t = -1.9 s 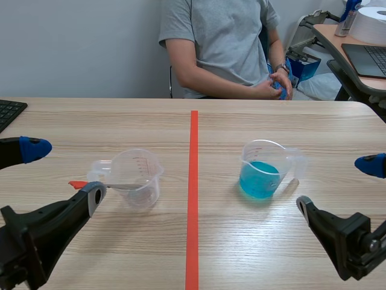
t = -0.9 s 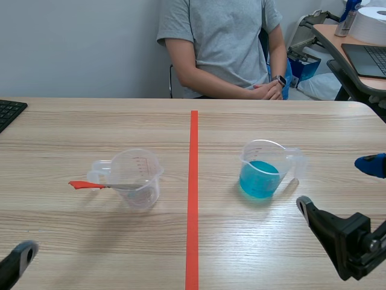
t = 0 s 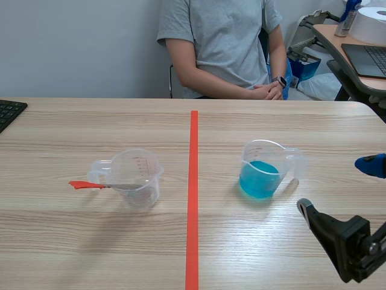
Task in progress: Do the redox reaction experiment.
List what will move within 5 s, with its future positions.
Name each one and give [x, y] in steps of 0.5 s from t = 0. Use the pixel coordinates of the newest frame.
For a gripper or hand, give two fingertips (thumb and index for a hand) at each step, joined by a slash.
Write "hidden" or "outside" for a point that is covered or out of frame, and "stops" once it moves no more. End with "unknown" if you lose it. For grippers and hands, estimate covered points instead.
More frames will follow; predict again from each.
robot's right gripper: [304, 201]/[358, 165] [297, 198]/[347, 156] [243, 192]/[284, 136] [153, 226]/[187, 148] [98, 231]/[129, 155] [73, 211]/[103, 141] [80, 190]/[113, 124] [94, 160]/[117, 122] [103, 144]/[109, 136] [105, 136]/[106, 134] [84, 89]/[85, 87]

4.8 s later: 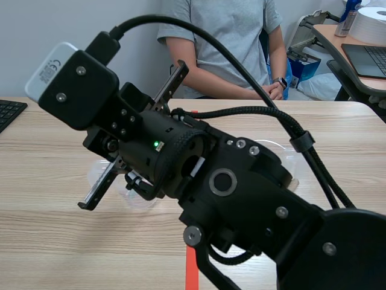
metal plate with red tape tab: hidden [127, 117] [173, 106] [234, 94] [276, 88] [286, 87] [284, 96] [283, 105] [284, 108] stops
hand on the right: [254, 87]/[265, 100] outside [254, 87]/[265, 100] [254, 87]/[265, 100] outside [255, 87]/[265, 100] [255, 87]/[266, 100] [255, 87]/[266, 100] [258, 83]/[267, 99] [265, 75]/[268, 97] outside
robot's left gripper: outside outside outside outside outside outside outside outside outside outside [93, 156]/[93, 156]
robot's right gripper: [92, 104]/[93, 103] [99, 58]/[100, 57] [164, 41]/[165, 40] [246, 21]/[247, 20] [284, 19]/[285, 18] [305, 29]/[306, 28] [303, 34]/[304, 33] [291, 46]/[292, 45] [295, 49]/[296, 48] stops

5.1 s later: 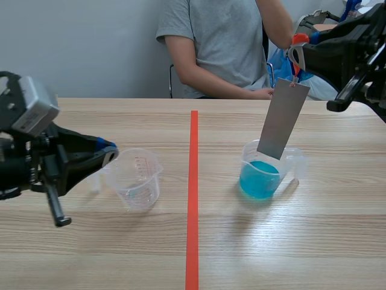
metal plate with red tape tab: [285, 109] [285, 109] [285, 109] [285, 109] [285, 109] [285, 109] [285, 109] [285, 109] [277, 131] [270, 149] [270, 149]
hand on the right: outside outside outside outside [214, 0]/[207, 4] [214, 0]/[207, 3] [221, 13]/[216, 19] [249, 47]/[248, 57] [253, 70]/[260, 80] [256, 89]/[270, 98] [256, 89]/[270, 98]
robot's left gripper: [114, 149]/[114, 149] [185, 139]/[185, 139] [221, 141]/[221, 141] [242, 140]/[242, 140] [247, 142]/[247, 142] [245, 141]/[245, 141] [245, 141]/[245, 141] [183, 126]/[183, 126] [53, 195]/[53, 195] outside outside
robot's right gripper: [295, 50]/[296, 49] [295, 50]/[296, 49] [295, 50]/[296, 49] [295, 50]/[296, 49] [295, 50]/[296, 49] [295, 50]/[296, 49] [295, 50]/[296, 49] [295, 51]/[296, 50] [294, 82]/[295, 81] [273, 108]/[274, 107] [273, 108]/[273, 107]

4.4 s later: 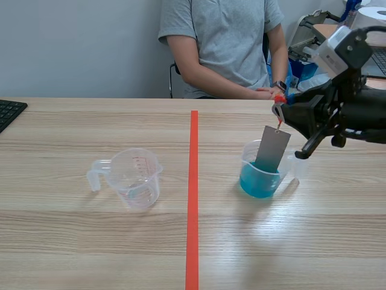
metal plate with red tape tab: [270, 149] [270, 149] [270, 149] [270, 149] [280, 133] [287, 116] [286, 97] [286, 94] stops
robot's left gripper: outside outside outside outside outside outside outside outside [24, 246]/[24, 246] [77, 130]/[77, 130] [156, 134]/[156, 134]
robot's right gripper: [276, 105]/[277, 104] [273, 108]/[273, 107] [273, 108]/[273, 107] [272, 109]/[273, 108] [279, 98]/[280, 97] [293, 59]/[294, 58] [291, 32]/[292, 31] [290, 29]/[291, 28] stops

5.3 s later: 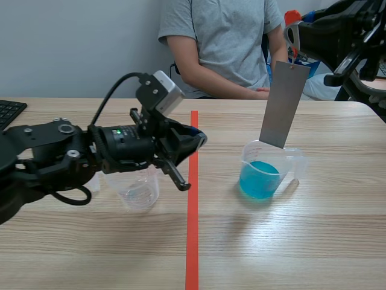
metal plate with red tape tab: [286, 94] [286, 94] [286, 94] [286, 94] [286, 94] [286, 94] [286, 95] [284, 100] [279, 119] [272, 141] [269, 149]
robot's left gripper: [201, 137]/[201, 137] [235, 145]/[235, 145] [248, 133]/[248, 133] [254, 129]/[254, 129] [245, 135]/[245, 135] [247, 136]/[247, 136] [150, 117]/[150, 117] [37, 199]/[37, 199] outside outside outside
robot's right gripper: [289, 29]/[290, 28] [289, 29]/[290, 28] [289, 29]/[290, 28] [290, 29]/[290, 28] [290, 29]/[291, 28] [290, 30]/[291, 29] [290, 30]/[291, 29] [292, 30]/[293, 29] [280, 61]/[281, 61] [269, 105]/[270, 105] [270, 110]/[271, 109]

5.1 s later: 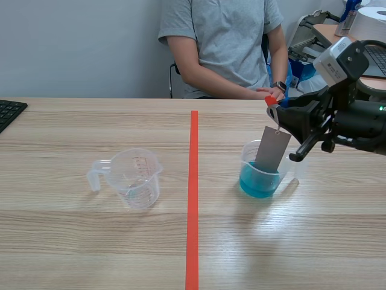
metal plate with red tape tab: [270, 149] [270, 149] [270, 149] [270, 141] [276, 116] [286, 88] [286, 78] stops
robot's left gripper: outside outside outside outside outside outside outside [40, 260]/[40, 260] [106, 157]/[106, 157] [185, 151]/[185, 151] [235, 139]/[235, 139]
robot's right gripper: [270, 110]/[271, 109] [270, 110]/[271, 109] [270, 109]/[271, 109] [268, 106]/[269, 106] [270, 65]/[271, 64] [283, 19]/[284, 18] [286, 8]/[287, 7] stops

